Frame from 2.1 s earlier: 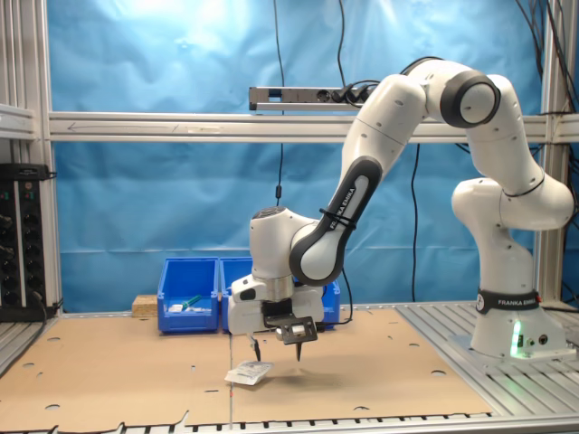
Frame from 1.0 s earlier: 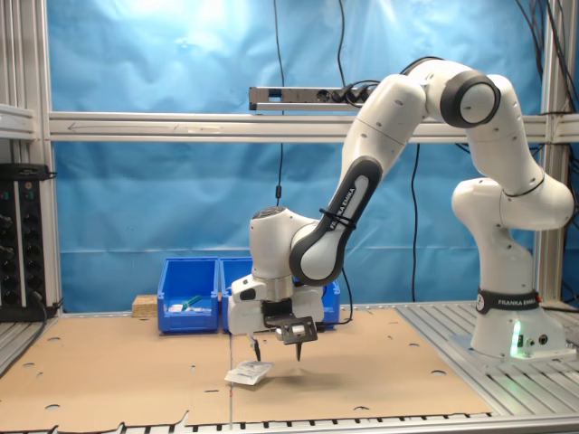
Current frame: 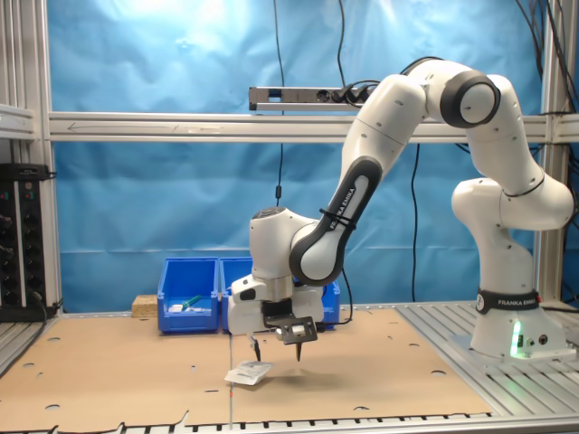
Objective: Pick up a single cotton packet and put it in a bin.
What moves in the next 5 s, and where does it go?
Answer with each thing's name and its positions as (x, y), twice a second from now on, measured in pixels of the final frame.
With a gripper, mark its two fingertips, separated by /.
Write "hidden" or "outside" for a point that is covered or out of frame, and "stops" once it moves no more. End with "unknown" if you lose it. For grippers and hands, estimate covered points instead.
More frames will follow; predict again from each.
gripper: (261, 365)/(298, 359) (261, 365)/(298, 359) (261, 365)/(298, 359) (261, 365)/(298, 359) (261, 365)/(298, 359) (260, 363)/(296, 357) (254, 353)/(291, 350) (249, 345)/(286, 345) (243, 341)/(281, 343) stops

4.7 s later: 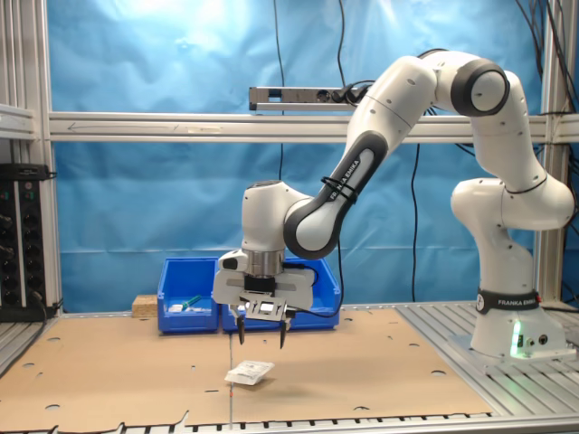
gripper: (244, 343)/(281, 347) (236, 337)/(273, 342) (235, 337)/(272, 342) (238, 342)/(273, 348) (229, 345)/(264, 352) (227, 351)/(262, 359) (232, 360)/(266, 367) (236, 364)/(270, 372) (238, 371)/(271, 379) stops

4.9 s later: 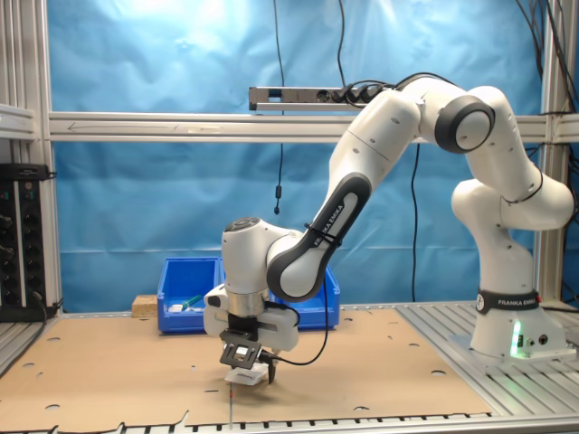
white cotton packet: (249, 373) (249, 373) (249, 373) (249, 373) (249, 373) (249, 373) (248, 374) (248, 374) (247, 374) (245, 361) (246, 344)
gripper: (238, 372)/(272, 380) (238, 372)/(272, 380) (238, 372)/(272, 380) (238, 372)/(272, 380) (238, 372)/(272, 380) (238, 372)/(272, 380) (244, 375)/(267, 381) (251, 377)/(258, 378) (251, 377)/(258, 378) (250, 375)/(258, 377) (243, 349)/(250, 351)

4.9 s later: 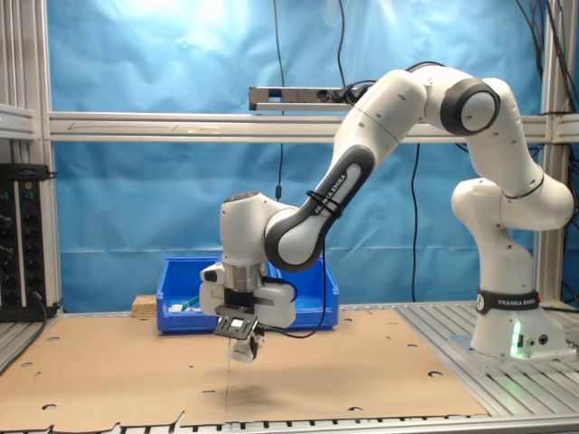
white cotton packet: (243, 350) (258, 319) (274, 289) (289, 259) (296, 246) (302, 238) stops
gripper: (246, 357)/(253, 359) (235, 315)/(242, 317) (259, 289)/(266, 289) (289, 268)/(297, 267) (295, 248)/(303, 247) (300, 245)/(307, 244) (302, 244)/(308, 244) (300, 248)/(307, 248) stops

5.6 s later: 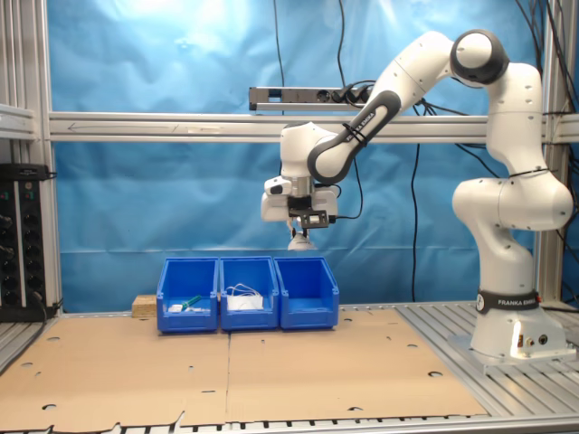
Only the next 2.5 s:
white cotton packet: (301, 242) (295, 293) (296, 300) stops
gripper: (297, 248)/(303, 247) (293, 248)/(306, 247) (285, 248)/(314, 247) stops

